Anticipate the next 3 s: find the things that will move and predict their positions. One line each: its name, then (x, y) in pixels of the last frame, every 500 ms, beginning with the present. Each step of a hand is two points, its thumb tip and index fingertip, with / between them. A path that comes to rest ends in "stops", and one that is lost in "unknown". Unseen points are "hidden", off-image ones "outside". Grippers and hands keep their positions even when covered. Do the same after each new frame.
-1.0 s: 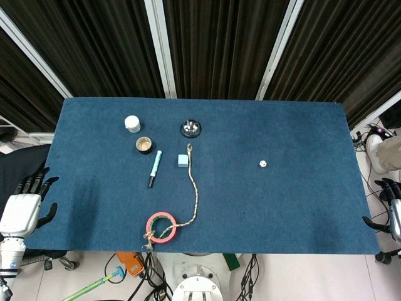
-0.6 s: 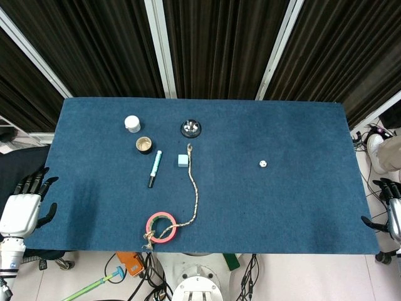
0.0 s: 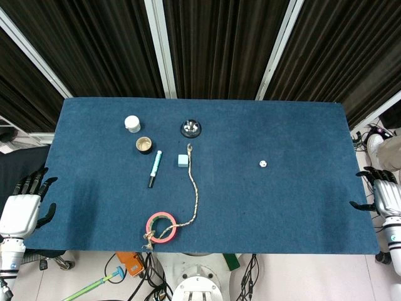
small white die: (263, 164) (263, 164) (263, 164) (263, 164) (263, 163) (261, 162) (255, 158)
right hand: (350, 202)/(356, 175) (304, 174)/(306, 152) (278, 171)/(278, 156) (271, 167)/(273, 159) (263, 166)/(264, 159) (260, 166)/(261, 159) (254, 163)/(256, 155)

